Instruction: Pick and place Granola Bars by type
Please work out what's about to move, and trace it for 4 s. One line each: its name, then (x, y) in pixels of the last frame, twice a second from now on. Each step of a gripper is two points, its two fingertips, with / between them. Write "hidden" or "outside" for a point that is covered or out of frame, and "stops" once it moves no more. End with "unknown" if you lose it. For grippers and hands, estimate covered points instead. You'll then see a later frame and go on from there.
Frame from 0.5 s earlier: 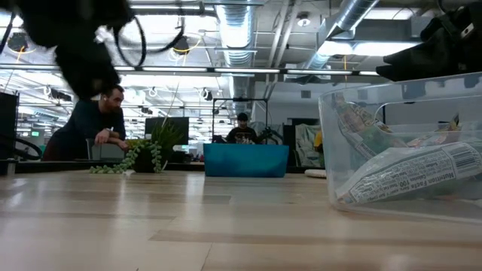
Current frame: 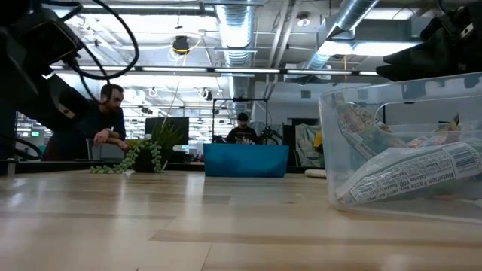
robot's left gripper: (55, 109)/(36, 97) (78, 86)/(63, 76) (73, 66)/(56, 55) (88, 40)/(73, 29) (113, 49)/(104, 41) stops

